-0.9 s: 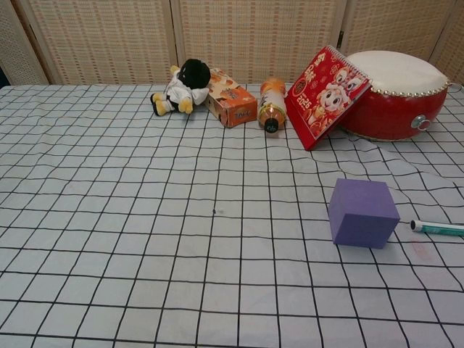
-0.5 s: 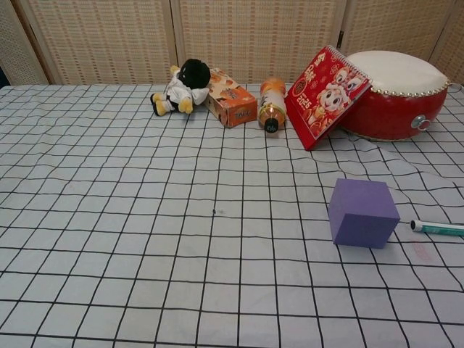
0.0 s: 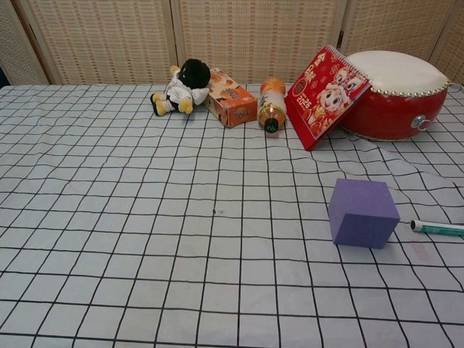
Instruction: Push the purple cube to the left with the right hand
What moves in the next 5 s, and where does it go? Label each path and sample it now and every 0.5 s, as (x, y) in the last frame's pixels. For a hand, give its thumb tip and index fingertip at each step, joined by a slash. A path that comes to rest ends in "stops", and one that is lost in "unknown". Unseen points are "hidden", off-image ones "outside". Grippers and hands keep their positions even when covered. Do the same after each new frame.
purple cube: (362, 213) (362, 213) (362, 213) (362, 213) (362, 213) (362, 213) (355, 212) (315, 207) (269, 210) (213, 212) (162, 217)
green and white marker: (447, 229) (447, 229) (449, 232) (450, 234) (450, 232) (447, 215) (427, 210) (373, 204) (325, 206) (274, 207) (222, 211)
right robot hand: outside (456, 237)/(447, 218) (454, 240)/(449, 223) (451, 242)/(448, 227) (451, 239)/(448, 224) (450, 222)/(446, 207) (430, 219)/(425, 203) (371, 212)/(367, 197) (324, 215)/(320, 199) (273, 215)/(269, 201) (223, 220)/(220, 205)

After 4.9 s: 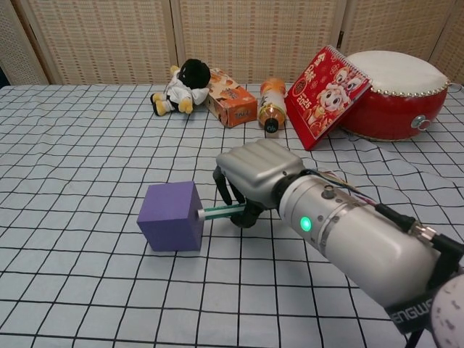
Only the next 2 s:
purple cube: (171, 216) (124, 223) (80, 231) (73, 232) (73, 232)
green and white marker: (231, 210) (183, 216) (142, 224) (170, 209) (324, 199)
right robot hand: (233, 219)/(229, 204) (186, 223)/(184, 210) (146, 231)/(144, 217) (173, 217)/(170, 202) (322, 209)/(318, 194)

